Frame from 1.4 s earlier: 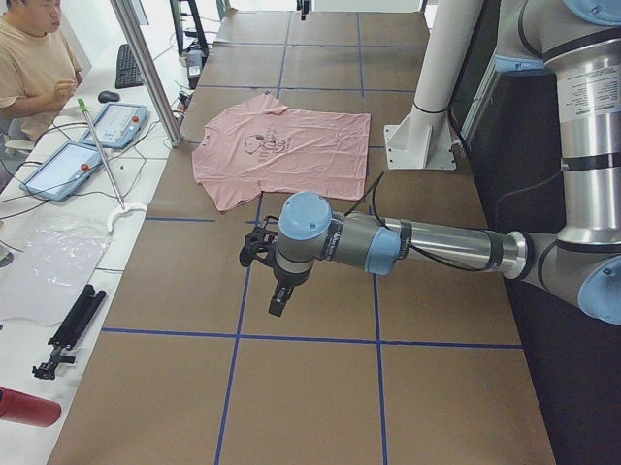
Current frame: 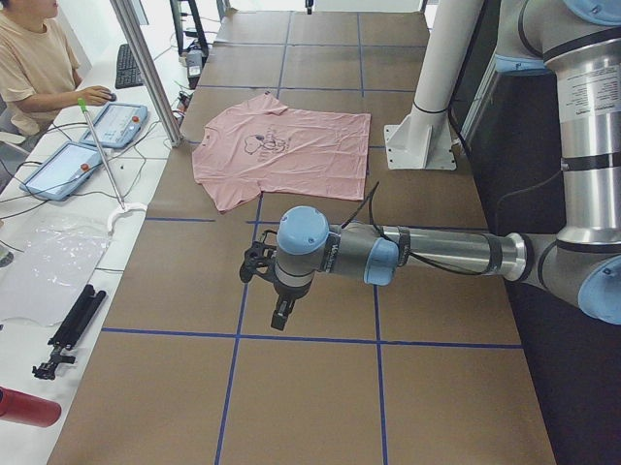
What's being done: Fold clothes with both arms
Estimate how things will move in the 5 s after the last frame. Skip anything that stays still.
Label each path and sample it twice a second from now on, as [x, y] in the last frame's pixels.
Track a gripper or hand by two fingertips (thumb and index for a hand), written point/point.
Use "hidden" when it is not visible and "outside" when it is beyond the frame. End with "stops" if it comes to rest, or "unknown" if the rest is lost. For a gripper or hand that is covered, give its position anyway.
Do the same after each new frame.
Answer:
hand on the left: [105, 101]/[115, 96] [105, 101]/[115, 96] [105, 101]/[115, 96] [105, 101]/[115, 96] [105, 101]/[115, 96] [105, 101]/[115, 96] [105, 101]/[115, 96] [105, 101]/[115, 96] [99, 88]/[108, 86] [91, 69]/[98, 71] [78, 47]/[83, 48]
robot's left gripper: [280, 323]/[294, 291] [281, 323]/[294, 291] [281, 324]/[294, 291] [281, 321]/[294, 289] [280, 318]/[293, 286] [281, 315]/[295, 282] [281, 314]/[295, 281] [281, 313]/[295, 281] [281, 309]/[295, 277] [279, 302]/[294, 270] [275, 296]/[290, 265]
robot's right gripper: [310, 17]/[308, 10] [307, 23]/[303, 17] [292, 36]/[290, 29] [271, 72]/[273, 64] [265, 95]/[272, 87] [263, 96]/[269, 89] [262, 97]/[268, 91] [264, 97]/[266, 94] [262, 97]/[263, 97] [252, 109]/[252, 109] [247, 117]/[248, 115]

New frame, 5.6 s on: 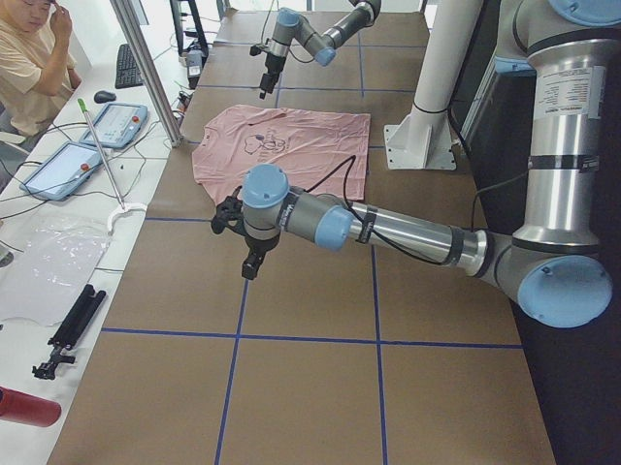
hand on the left: [54, 14]/[55, 4] [54, 14]/[56, 5] [54, 15]/[56, 5] [53, 15]/[55, 5] [56, 18]/[59, 9] [66, 25]/[69, 19] [62, 87]/[68, 86] [56, 103]/[63, 106] [52, 105]/[60, 109] [54, 104]/[62, 107] [57, 104]/[64, 105]
robot's left gripper: [253, 273]/[268, 244] [236, 231]/[251, 206] [229, 210]/[238, 189] [217, 213]/[225, 195] [217, 214]/[223, 200] [221, 199]/[221, 198] [233, 175]/[233, 175] [230, 165]/[230, 164] [248, 160]/[250, 151] [293, 161]/[294, 138] [314, 169]/[312, 145]
robot's right gripper: [264, 99]/[271, 94] [292, 74]/[297, 71] [297, 71]/[303, 68] [298, 72]/[304, 69] [298, 73]/[304, 70] [298, 73]/[303, 70] [298, 73]/[304, 69] [299, 73]/[304, 70] [315, 88]/[320, 85] [348, 109]/[355, 105] [364, 114]/[371, 109]

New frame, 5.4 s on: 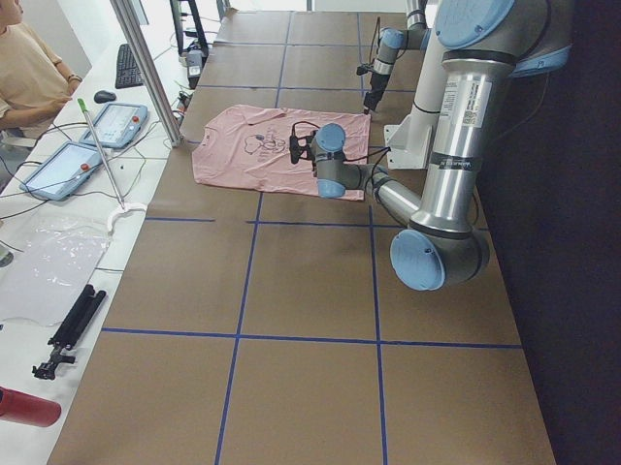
robot's left gripper: [314, 170]/[313, 146] [314, 170]/[313, 146] [315, 170]/[313, 145] [315, 170]/[314, 146] [319, 176]/[317, 152] [346, 182]/[338, 161] [360, 197]/[351, 179] [359, 204]/[352, 190] [359, 204]/[353, 192] [362, 203]/[357, 195] [362, 199]/[360, 196]

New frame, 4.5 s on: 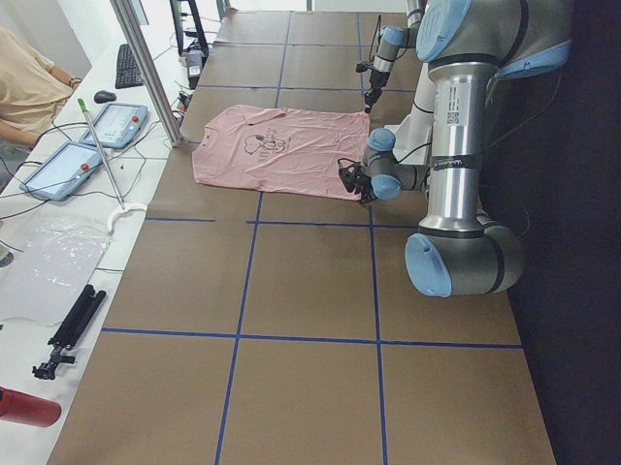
pink T-shirt: [282, 151] [282, 151] [283, 150] [292, 149] [290, 150] [284, 151] [271, 151] [262, 151] stops
robot's left gripper: [362, 203]/[357, 195] [361, 199]/[360, 197] [366, 187]/[366, 186] [391, 166]/[391, 166] [378, 152]/[378, 152] [318, 159]/[318, 159] [268, 166]/[268, 165] [248, 166]/[248, 166] [230, 176]/[229, 175] [228, 182]/[227, 181] [232, 180]/[227, 163]
robot's right gripper: [367, 114]/[367, 114] [367, 113]/[368, 113] [368, 111]/[368, 111] [371, 99]/[371, 98] [356, 96]/[356, 96] [305, 98]/[305, 98] [259, 93]/[259, 93] [239, 91]/[239, 91] [229, 96]/[229, 96] [232, 103]/[233, 103] [232, 103]/[241, 99]

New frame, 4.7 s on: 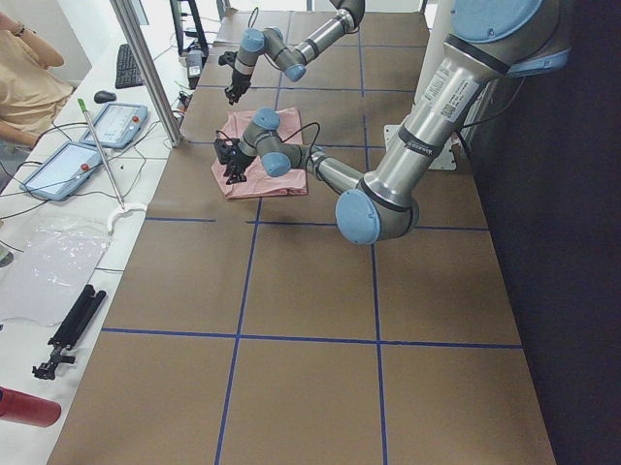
pink T-shirt: [260, 155] [260, 155] [260, 155] [260, 155] [260, 155] [260, 155] [260, 155] [260, 155] [260, 155] [267, 152] [297, 143]
robot's left gripper: [229, 184]/[227, 178] [236, 177]/[231, 156] [251, 166]/[247, 143] [254, 155]/[249, 131] [254, 153]/[249, 129] [256, 149]/[251, 125] [256, 151]/[250, 127] [256, 150]/[250, 126] [256, 148]/[250, 124] [257, 147]/[250, 123] [263, 149]/[257, 125]
robot's right gripper: [233, 105]/[236, 104] [238, 101]/[250, 96] [281, 100]/[293, 96] [295, 110]/[305, 106] [291, 111]/[298, 108] [289, 111]/[297, 108] [289, 111]/[298, 107] [291, 112]/[299, 108] [293, 112]/[297, 111] [303, 104]/[303, 104] [355, 88]/[355, 88]

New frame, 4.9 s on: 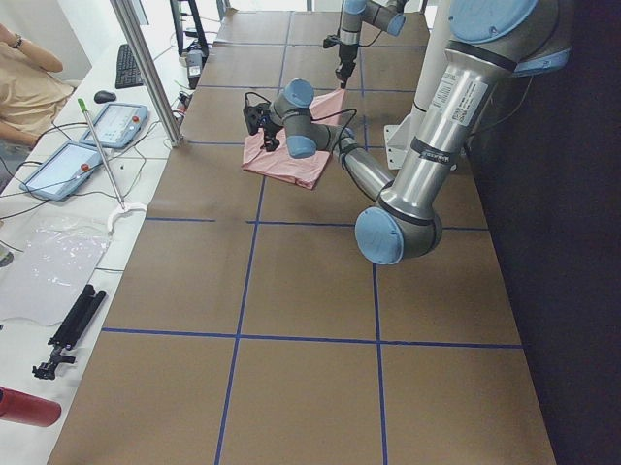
pink T-shirt: [294, 143] [316, 137] [338, 130] [338, 130] [338, 130] [338, 130] [338, 130] [338, 130] [337, 130] [330, 134] [323, 138]
robot's left gripper: [263, 149]/[256, 125] [274, 148]/[268, 124] [313, 152]/[306, 132] [344, 164]/[337, 148] [342, 170]/[335, 156] [339, 176]/[332, 163] [337, 176]/[332, 164] [336, 176]/[331, 166] [330, 172]/[329, 170] [323, 170]/[323, 170] [292, 168]/[292, 167]
robot's right gripper: [347, 89]/[347, 89] [398, 90]/[400, 87] [386, 94]/[395, 85] [352, 86]/[364, 83] [347, 86]/[360, 83] stops

